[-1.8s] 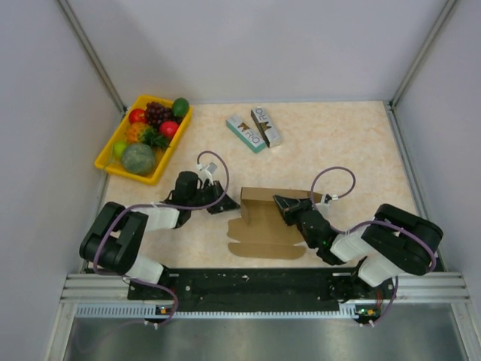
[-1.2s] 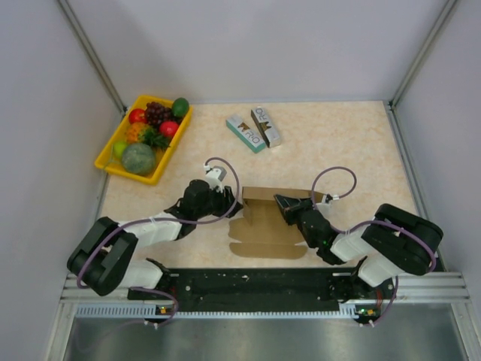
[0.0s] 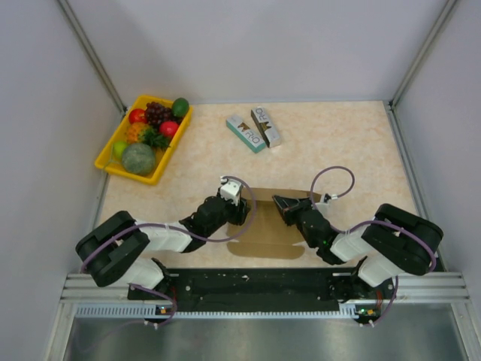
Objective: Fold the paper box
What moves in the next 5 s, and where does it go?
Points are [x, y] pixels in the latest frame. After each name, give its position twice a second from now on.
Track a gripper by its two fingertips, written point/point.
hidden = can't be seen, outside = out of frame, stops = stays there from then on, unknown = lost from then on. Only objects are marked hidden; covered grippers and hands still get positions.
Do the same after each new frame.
robot's left gripper: [238, 200]/[250, 206] [238, 197]/[248, 202] [238, 196]/[240, 197] [237, 193]/[238, 193] [238, 195]/[238, 195] [236, 196]/[241, 196] [219, 214]/[239, 216] [215, 192]/[234, 189] [230, 203]/[245, 201] [226, 198]/[244, 198] [225, 183]/[242, 188]
robot's right gripper: [274, 196]/[274, 196] [271, 195]/[271, 195] [271, 195]/[271, 195] [270, 194]/[270, 195] [269, 196]/[269, 196] [269, 198]/[269, 198] [270, 198]/[270, 198] [271, 199]/[271, 200] [271, 200]/[274, 208] [290, 209]/[306, 211] [319, 196]/[338, 203]

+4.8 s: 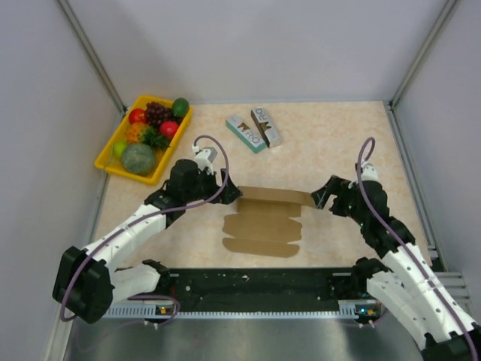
brown cardboard box: [265, 220] [265, 220] [265, 220] [265, 220] [265, 220] [265, 220] [265, 220] [260, 216] [255, 213] stops
robot's left gripper: [224, 190]/[241, 193] [238, 176]/[253, 187] [238, 187]/[253, 197] [222, 209]/[237, 216] [230, 196]/[242, 200] [238, 192]/[245, 195] [239, 193]/[243, 194] [238, 183]/[238, 183] [229, 176]/[229, 176] stops
robot's right gripper: [313, 194]/[334, 199] [314, 200]/[332, 205] [315, 198]/[330, 201] [317, 192]/[332, 193] [319, 194]/[334, 195] [320, 195]/[335, 197] [320, 195]/[335, 197] [322, 187]/[341, 192] [288, 180]/[300, 184] [283, 187]/[293, 193] [280, 182]/[288, 189]

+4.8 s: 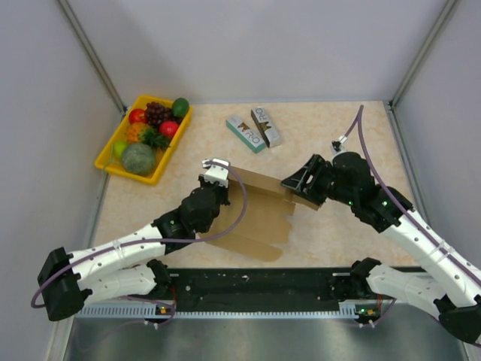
brown cardboard box: [252, 213] [252, 213] [253, 213] [252, 213] [252, 208] [252, 200] [252, 201] [252, 201] [252, 202] [253, 203] [253, 207]
robot's left gripper: [226, 175]/[226, 175] [227, 176]/[227, 176] [227, 176]/[227, 176] [226, 181]/[226, 181] [220, 172]/[220, 172] [218, 172]/[218, 172] [216, 171]/[216, 171] [216, 171]/[216, 171] [220, 173]/[220, 173] [222, 174]/[222, 174] [220, 178]/[220, 178]
robot's right gripper: [282, 182]/[292, 189] [280, 184]/[282, 187] [281, 184]/[281, 184] [279, 181]/[287, 191] [294, 199]/[298, 200] [292, 190]/[302, 192] [288, 185]/[296, 187] [288, 185]/[289, 185] [282, 186]/[283, 186] [275, 185]/[277, 186] [277, 191]/[280, 192]

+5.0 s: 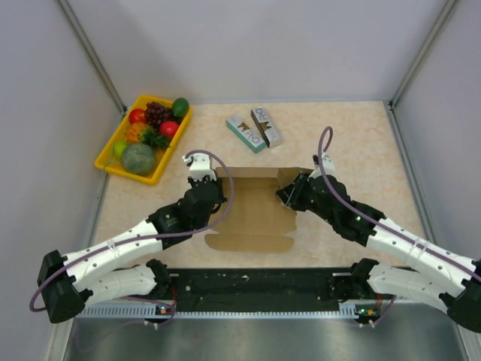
brown cardboard box: [253, 207] [256, 201] [257, 200] [261, 204] [260, 210] [261, 209] [260, 207] [259, 204] [257, 205] [247, 207] [245, 218]
robot's left gripper: [220, 178]/[220, 178] [222, 175]/[222, 175] [221, 175]/[221, 175] [227, 176]/[227, 176] [230, 177]/[230, 177] [230, 176]/[230, 176] [231, 175]/[231, 175] [229, 170]/[229, 170] [224, 171]/[224, 171] [215, 174]/[215, 174] [231, 189]/[231, 189]
robot's right gripper: [277, 192]/[281, 192] [287, 193]/[296, 196] [303, 196]/[308, 201] [296, 192]/[296, 198] [293, 192]/[292, 195] [292, 194]/[291, 195] [289, 192]/[288, 194] [288, 191]/[288, 191] [289, 198]/[293, 203] [309, 210]/[322, 213] [324, 169]/[329, 174]

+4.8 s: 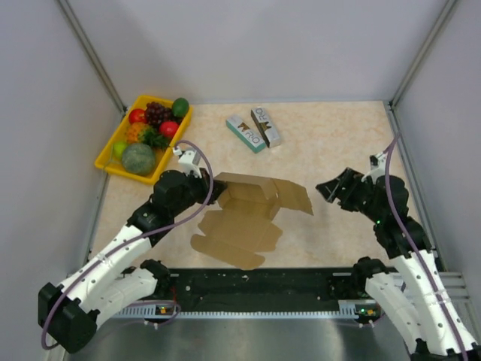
brown cardboard box: [247, 216] [243, 220] [240, 220] [236, 219] [235, 217] [237, 215] [239, 215] [238, 216] stops
robot's left gripper: [225, 185]/[225, 185] [237, 192]/[237, 192] [239, 193]/[239, 193] [235, 188]/[235, 188] [224, 186]/[224, 186] [219, 180]/[219, 180] [221, 180]/[221, 180] [218, 180]/[218, 180] [218, 182]/[218, 182] stops
robot's right gripper: [318, 186]/[334, 191] [299, 192]/[299, 187] [283, 213]/[281, 202] [265, 215]/[269, 202] [254, 206]/[269, 194] [255, 200]/[274, 190] [261, 196]/[279, 186] [256, 206]/[277, 190] [274, 212]/[289, 194] [312, 199]/[329, 188] [297, 196]/[315, 187]

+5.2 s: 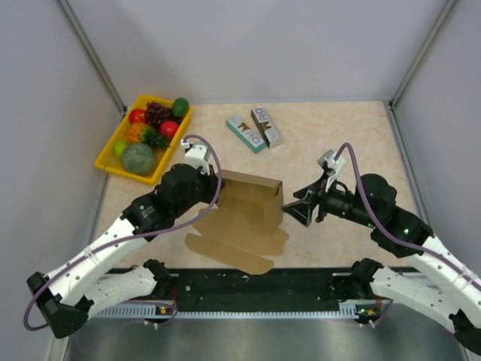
brown cardboard box: [240, 220] [240, 217] [239, 214] [238, 212] [236, 211] [235, 211] [236, 208] [236, 204] [236, 204] [237, 207] [242, 217]
robot's left gripper: [222, 183]/[222, 183] [221, 181]/[221, 181] [213, 181]/[213, 181] [212, 180]/[212, 180] [211, 180]/[211, 180] [209, 180]/[209, 180] [209, 179]/[209, 179] [204, 178]/[204, 178] [203, 176]/[203, 176] [207, 177]/[207, 177] [220, 187]/[220, 187]
robot's right gripper: [282, 205]/[293, 193] [272, 205]/[280, 195] [266, 202]/[281, 192] [264, 195]/[280, 187] [260, 187]/[272, 183] [264, 186]/[275, 182] [271, 181]/[273, 180] [268, 173]/[268, 173] [267, 170]/[268, 170] [268, 186]/[289, 178] [269, 193]/[293, 181]

